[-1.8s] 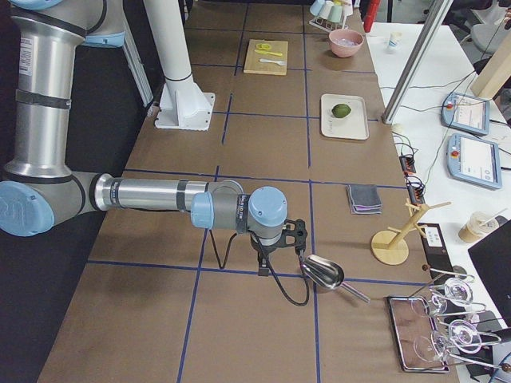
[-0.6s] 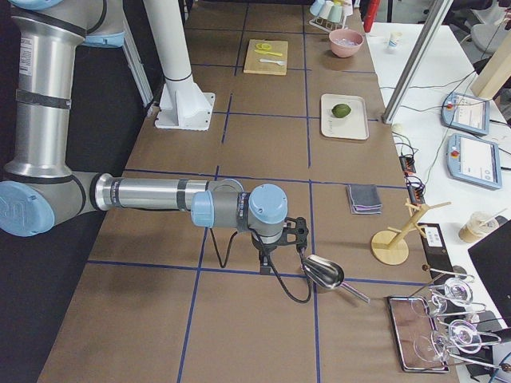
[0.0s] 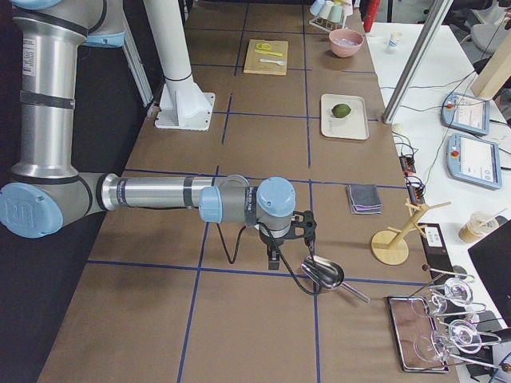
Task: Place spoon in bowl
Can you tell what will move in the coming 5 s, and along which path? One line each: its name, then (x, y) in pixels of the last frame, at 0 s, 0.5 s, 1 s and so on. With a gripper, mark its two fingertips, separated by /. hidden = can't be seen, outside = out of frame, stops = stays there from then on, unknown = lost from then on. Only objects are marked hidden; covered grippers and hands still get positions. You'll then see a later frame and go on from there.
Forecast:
light green bowl: (267, 220) (267, 220) (267, 220) (267, 220) (267, 220) (267, 220) (270, 191) (271, 155) (269, 122) (268, 101) (269, 104)
robot's right gripper: (275, 234)/(276, 262) (276, 233)/(277, 261) (278, 220)/(276, 246) (272, 214)/(269, 237) (266, 222)/(264, 243) (264, 232)/(263, 237) (267, 207)/(267, 208) (276, 148)/(276, 149) (272, 116)/(271, 117) (267, 110)/(266, 111) (266, 115)/(266, 116)

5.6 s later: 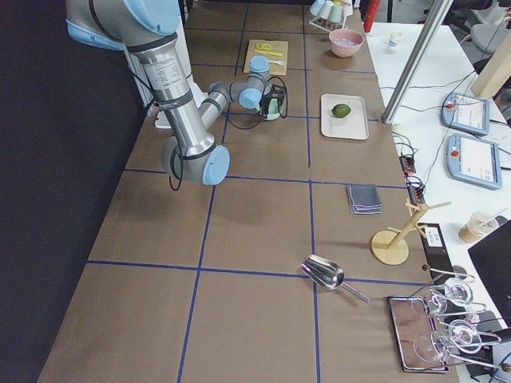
robot's left gripper: outside outside outside (280, 15)/(278, 22) (276, 33)/(274, 41) (275, 51)/(274, 59) (274, 55)/(273, 64) (273, 57)/(272, 65) (272, 58)/(271, 67) stops
robot's right gripper: (266, 115)/(266, 117) (272, 101)/(268, 113) (285, 100)/(281, 115) (302, 127)/(306, 142) (300, 159)/(307, 178) (290, 183)/(299, 204) (287, 189)/(295, 211) stops

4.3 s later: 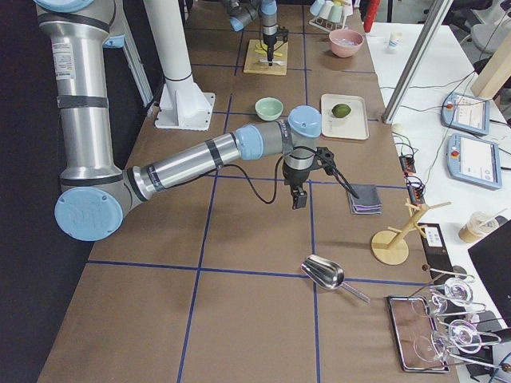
white spoon: (273, 62) (273, 62) (273, 62) (273, 62) (272, 60) (269, 63) (259, 83) (260, 93) (261, 103) (262, 109) (262, 109)
robot's left gripper: (272, 59)/(270, 66) (271, 61)/(271, 65) (271, 61)/(271, 65) (271, 62)/(270, 64) (268, 58)/(267, 59) (267, 62)/(267, 64) (255, 88)/(256, 90) (258, 102)/(258, 103) (258, 101)/(259, 105) (261, 85)/(263, 95) (274, 47)/(272, 57)
robot's right gripper: (288, 185)/(296, 207) (288, 186)/(296, 208) (288, 186)/(295, 208) (287, 186)/(295, 208) (287, 187)/(295, 209) (286, 189)/(294, 211) (286, 189)/(294, 212) (286, 189)/(293, 212) (287, 189)/(294, 212) (286, 193)/(292, 216) (275, 225)/(280, 252)

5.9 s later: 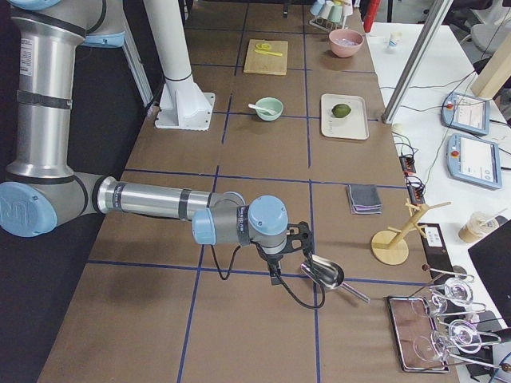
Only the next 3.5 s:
robot's left gripper: (288, 4)/(285, 12) outside/(286, 4) outside/(286, 3) outside stops

